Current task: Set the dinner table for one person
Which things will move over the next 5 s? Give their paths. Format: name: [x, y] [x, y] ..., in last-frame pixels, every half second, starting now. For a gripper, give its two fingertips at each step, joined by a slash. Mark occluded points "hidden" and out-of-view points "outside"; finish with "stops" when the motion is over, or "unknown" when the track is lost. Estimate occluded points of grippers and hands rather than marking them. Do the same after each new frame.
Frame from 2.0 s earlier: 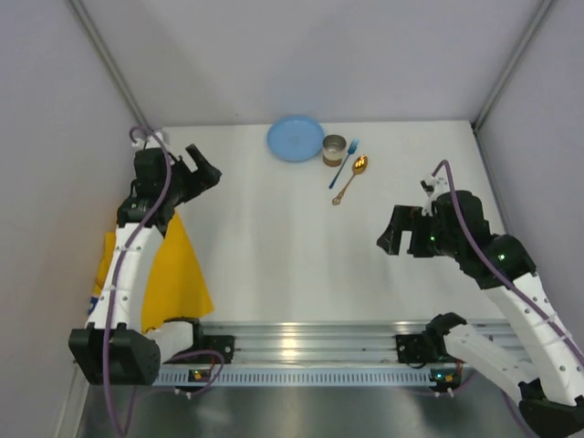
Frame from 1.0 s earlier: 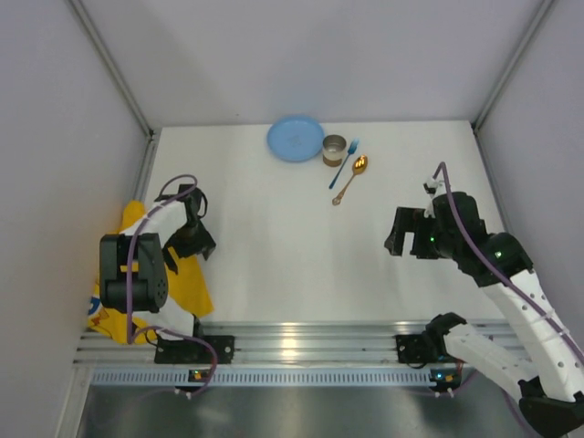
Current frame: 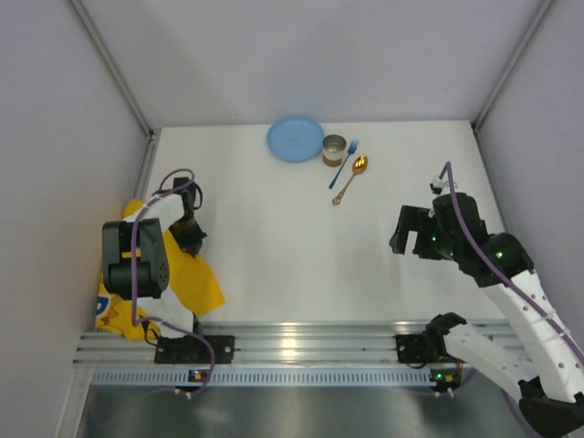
yellow placemat: [153, 271] [216, 251] [291, 246] [317, 249] stops
gold spoon: [350, 179] [350, 179] [351, 179] [354, 180] [354, 180] [354, 180] [354, 180] [354, 180] [354, 180] [355, 180] [384, 157]
robot's left gripper: [196, 255]/[196, 255] [295, 238]/[295, 238] [370, 249]/[370, 249] [398, 247]/[423, 235] [363, 202]/[392, 191] [250, 250]/[282, 248] [242, 241]/[275, 239] [234, 230]/[266, 226] [226, 226]/[258, 221] [228, 221]/[259, 216] [228, 218]/[260, 215]
robot's right gripper: [393, 241]/[428, 245] [404, 251]/[442, 254] [415, 256]/[453, 260] [420, 259]/[458, 265] [414, 249]/[453, 254] [354, 159]/[387, 163] [347, 169]/[370, 174] [350, 180]/[365, 184] [350, 178]/[359, 178] [355, 177]/[355, 177] [387, 153]/[388, 153]

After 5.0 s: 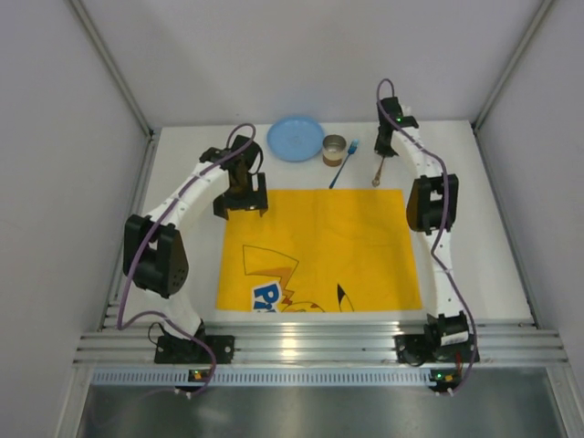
gold spoon: [381, 162] [408, 108] [382, 211] [387, 241] [380, 249] stops
metal cup: [334, 151] [334, 151] [334, 151] [334, 151] [334, 151] [334, 151] [335, 150] [342, 154] [372, 196] stops
robot's right gripper: [384, 155]/[384, 155] [416, 88]/[416, 88] [383, 211]/[384, 211] [386, 237]/[387, 237] [376, 222]/[397, 223] [336, 129]/[355, 134] [340, 155]/[342, 156] [357, 149]/[358, 150] [385, 197]/[386, 197] [377, 197]/[398, 201] [359, 125]/[378, 129]

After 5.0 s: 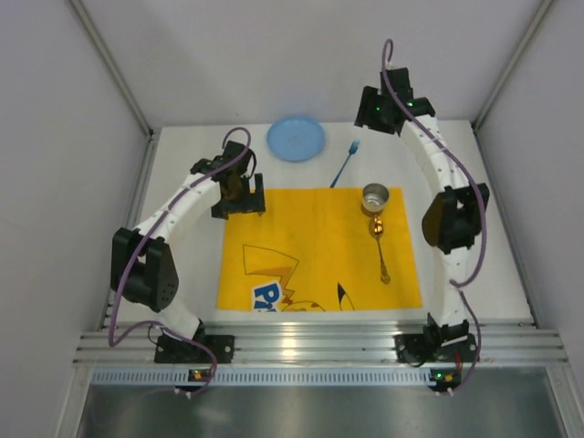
blue fork: [345, 163] [345, 163] [343, 163] [351, 164] [362, 164] [368, 158] [366, 143] [309, 166] [262, 243] [250, 254] [250, 263]
robot's left gripper: [228, 218]/[259, 214] [226, 217]/[257, 214] [209, 226]/[240, 220] [207, 227]/[238, 222] [208, 230]/[238, 224] [207, 229]/[237, 224] [207, 228]/[237, 221] [204, 228]/[235, 218] [199, 233]/[229, 221] [193, 232]/[224, 220] [192, 232]/[223, 220]
robot's right gripper: [355, 125]/[374, 129] [337, 151]/[351, 155] [336, 160]/[345, 162] [352, 164]/[360, 164] [362, 164]/[366, 164] [366, 164]/[366, 164] [381, 121]/[381, 121] [303, 176]/[303, 176] [254, 238]/[254, 238] [251, 254]/[251, 254] [249, 258]/[256, 260]

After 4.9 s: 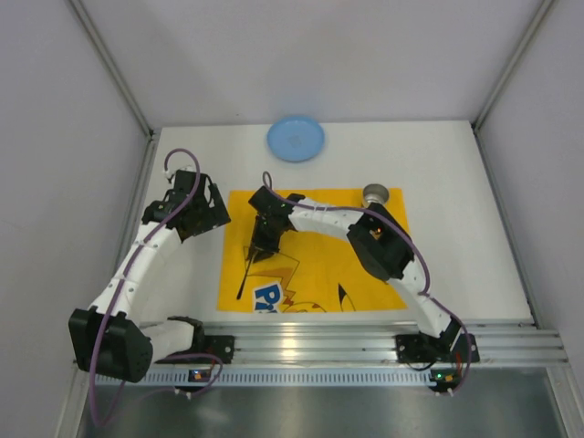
blue plate: [296, 139] [296, 139] [296, 139] [296, 139] [298, 138] [306, 137] [323, 149] [331, 209] [325, 250] [318, 252] [317, 253]
robot's left gripper: [192, 232]/[223, 220] [204, 213]/[232, 197] [260, 161]/[285, 146] [268, 164]/[286, 147] [279, 149]/[287, 140] [288, 147]/[288, 147] [296, 160]/[296, 160] [303, 208]/[303, 208] [293, 245]/[293, 245] [267, 244]/[292, 240] [231, 151]/[268, 145]
robot's right gripper: [249, 259]/[254, 260] [261, 221]/[279, 223] [363, 210]/[390, 209] [408, 224]/[442, 234] [419, 224]/[452, 241] [436, 232]/[467, 253] [446, 244]/[481, 262] [420, 244]/[459, 250] [412, 251]/[449, 253] [414, 252]/[451, 254] [407, 216]/[443, 215]

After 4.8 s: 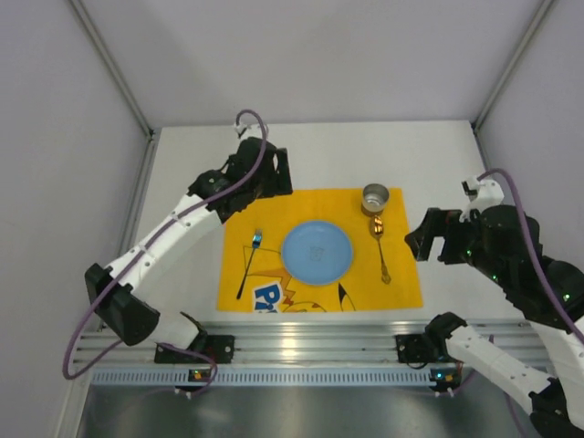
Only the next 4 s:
robot's left gripper: [258, 185]/[288, 182] [190, 218]/[225, 218] [183, 236]/[214, 230] [184, 219]/[211, 213] [186, 214]/[215, 209] [189, 213]/[217, 209] [193, 212]/[222, 210] stops
robot's right gripper: [408, 236]/[445, 234] [401, 232]/[432, 231] [395, 236]/[425, 232] [374, 231]/[404, 227] [360, 266]/[388, 262] [364, 264]/[389, 258] [369, 266]/[393, 259] [353, 248]/[381, 240] [331, 273]/[361, 253]

